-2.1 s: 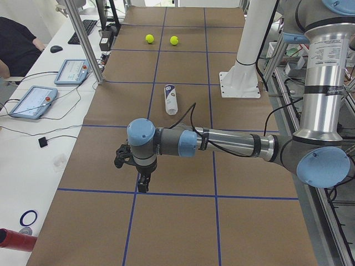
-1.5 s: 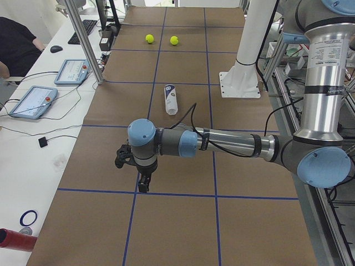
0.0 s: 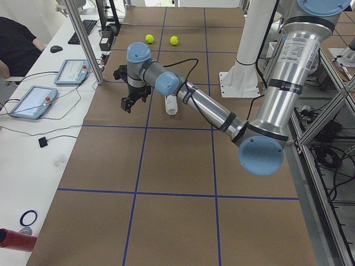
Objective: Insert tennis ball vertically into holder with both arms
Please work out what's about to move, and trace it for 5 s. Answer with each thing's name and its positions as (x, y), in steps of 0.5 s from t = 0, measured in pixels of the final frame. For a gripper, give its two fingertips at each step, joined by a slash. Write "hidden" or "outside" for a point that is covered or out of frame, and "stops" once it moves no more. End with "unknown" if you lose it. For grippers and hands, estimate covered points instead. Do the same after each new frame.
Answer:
robot's left gripper: (129, 112)/(143, 103) (147, 86)/(161, 80) (158, 77)/(172, 74) (161, 78)/(173, 76) (162, 80)/(175, 80) (162, 83)/(174, 83) (162, 86)/(175, 86) (164, 88)/(176, 88) (164, 89)/(176, 89) stops

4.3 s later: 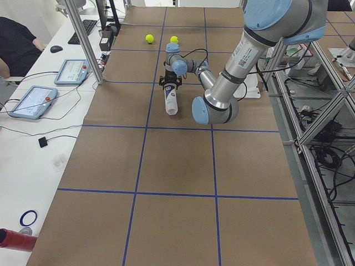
clear tennis ball can: (171, 100) (171, 96) (170, 93) (170, 86) (169, 66) (168, 60) (166, 63) (165, 67) (164, 70) (165, 72) (165, 75)
robot's left gripper: (164, 90)/(176, 90) (164, 91)/(177, 91) (164, 90)/(175, 90) (163, 74)/(174, 74) (161, 50)/(171, 48) (158, 41)/(168, 38) (156, 51)/(166, 47) (156, 56)/(166, 51) (156, 60)/(165, 56) stops

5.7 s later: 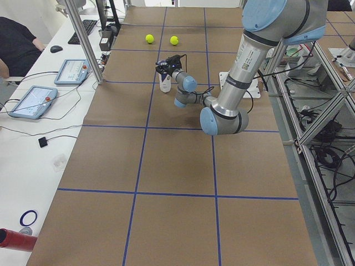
robot's left gripper: (157, 63)/(168, 58) (157, 62)/(168, 57) (155, 56)/(167, 51) (152, 44)/(164, 39) (149, 51)/(160, 45) (152, 69)/(163, 59) (156, 86)/(167, 76) (160, 91)/(170, 82) (164, 90)/(174, 83) (161, 85)/(171, 78) (160, 85)/(170, 79)
robot's right gripper: (174, 6)/(173, 3) (174, 6)/(173, 3) (174, 6)/(173, 3) (172, 4)/(171, 1) (172, 6)/(171, 2) (172, 9)/(171, 5) (174, 11)/(173, 8) (174, 23)/(174, 19) (174, 31)/(175, 26) (174, 36)/(175, 31) (176, 41)/(176, 35)

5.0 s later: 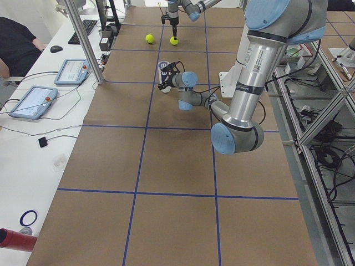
yellow tennis ball: (174, 40) (174, 41) (174, 41) (174, 41) (171, 37) (169, 34) (167, 32) (165, 31) (163, 29) (162, 28) (162, 27)
robot's right gripper: (176, 41)/(176, 35) (175, 43)/(175, 38) (175, 45)/(175, 39) (175, 45)/(174, 41) (172, 41)/(171, 37) (167, 37)/(167, 34) (167, 36)/(166, 33) (165, 34)/(165, 32) (163, 32)/(163, 30) stops

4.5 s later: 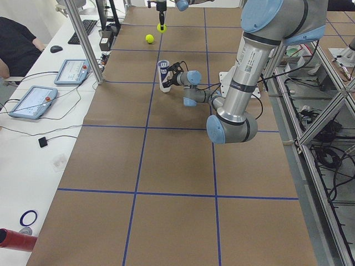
yellow tennis ball: (162, 28) (162, 27) (162, 26) (162, 26) (162, 29) (163, 31) (164, 35) (165, 38) (163, 44) (160, 49) (160, 53)
robot's right gripper: (162, 31)/(162, 29) (162, 30)/(162, 28) (162, 29)/(162, 27) (162, 30)/(162, 28) (163, 32)/(163, 31) (163, 36)/(163, 34) (164, 39)/(165, 37) (165, 41)/(165, 40) (163, 47)/(163, 45) (159, 53)/(160, 50) (158, 59)/(159, 56)

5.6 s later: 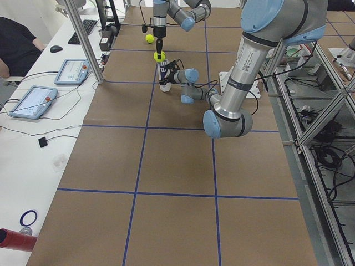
yellow tennis ball: (159, 57) (160, 57) (160, 57) (163, 70) (165, 86) stops
robot's right gripper: (158, 60)/(159, 57) (159, 60)/(159, 57) (159, 61)/(160, 58) (160, 61)/(161, 57) (160, 61)/(161, 57) (158, 59)/(159, 55) (148, 50)/(150, 45) (143, 37)/(144, 31) (145, 29)/(143, 23) (148, 36)/(147, 31) (152, 41)/(150, 36)

